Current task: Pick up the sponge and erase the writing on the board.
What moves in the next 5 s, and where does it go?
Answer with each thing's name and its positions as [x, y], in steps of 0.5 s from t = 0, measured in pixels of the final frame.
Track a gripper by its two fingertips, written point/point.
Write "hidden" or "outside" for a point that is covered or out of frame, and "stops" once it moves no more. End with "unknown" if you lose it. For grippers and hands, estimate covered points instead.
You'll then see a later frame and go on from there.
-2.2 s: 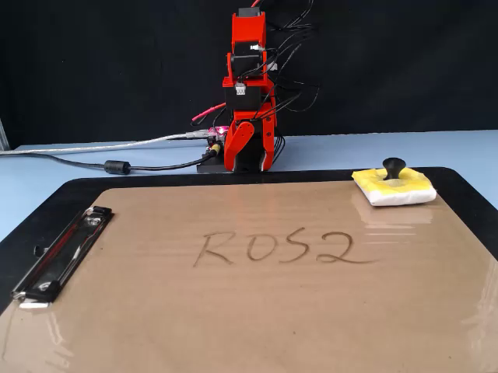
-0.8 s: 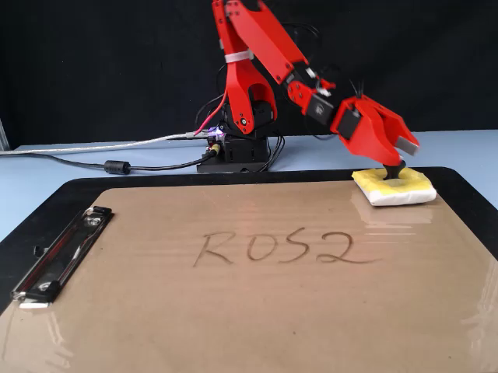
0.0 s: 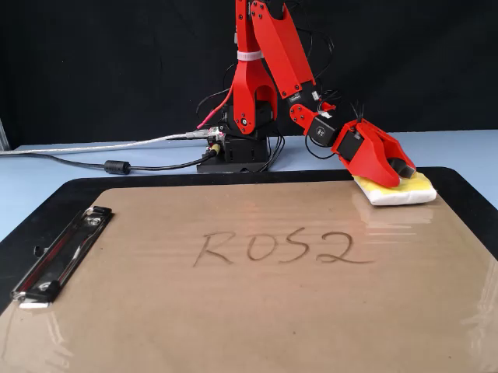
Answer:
yellow and white sponge with black knob: [394, 185] [390, 186] [370, 198] [271, 216] [230, 218] [226, 210] [211, 219] [203, 240] [227, 233] [246, 259] [274, 261]
red robot gripper: [397, 185]/[413, 172] [398, 185]/[408, 175] [377, 195]/[390, 187] [262, 213]/[283, 212] [214, 216]/[237, 217] [210, 208]/[231, 209] [192, 217]/[213, 219] [183, 236]/[207, 238] [208, 230]/[232, 230] [227, 258]/[252, 258] [259, 260]/[284, 259]

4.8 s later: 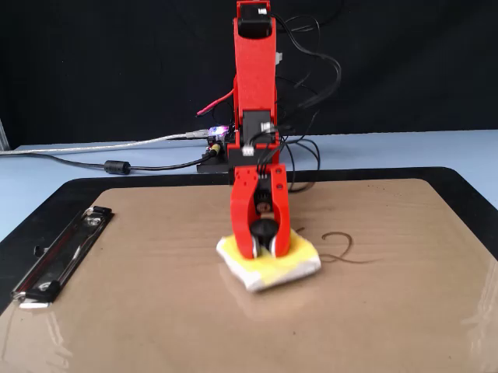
yellow and white sponge with black knob: [268, 257] [284, 266] [280, 221] [281, 203] [286, 203] [290, 202] [294, 202] [304, 211] [311, 208] [325, 216] [375, 260]
red robot gripper: [252, 256]/[277, 255] [268, 267]/[294, 264] [268, 222]/[290, 219] [273, 204]/[292, 201] [278, 204]/[298, 202] [283, 204]/[302, 201] [288, 204]/[307, 200] [299, 211]/[319, 208] [308, 210]/[327, 206] [323, 218]/[343, 213] [375, 261]/[398, 254]

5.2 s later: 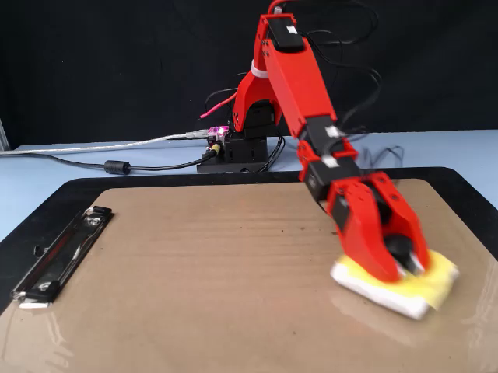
yellow and white sponge with black knob: [395, 278] [341, 230] [349, 228] [326, 210] [341, 217] [352, 222] [315, 221] [317, 206] [366, 185] [384, 182] [393, 183]
red robot gripper: [396, 279]/[420, 271] [339, 232]/[361, 226] [350, 232]/[369, 227] [326, 211]/[345, 205] [341, 218]/[361, 212] [354, 225]/[373, 219] [313, 224]/[333, 221] [317, 210]/[334, 204] [372, 190]/[386, 178] [339, 186]/[358, 178] [283, 187]/[311, 184]

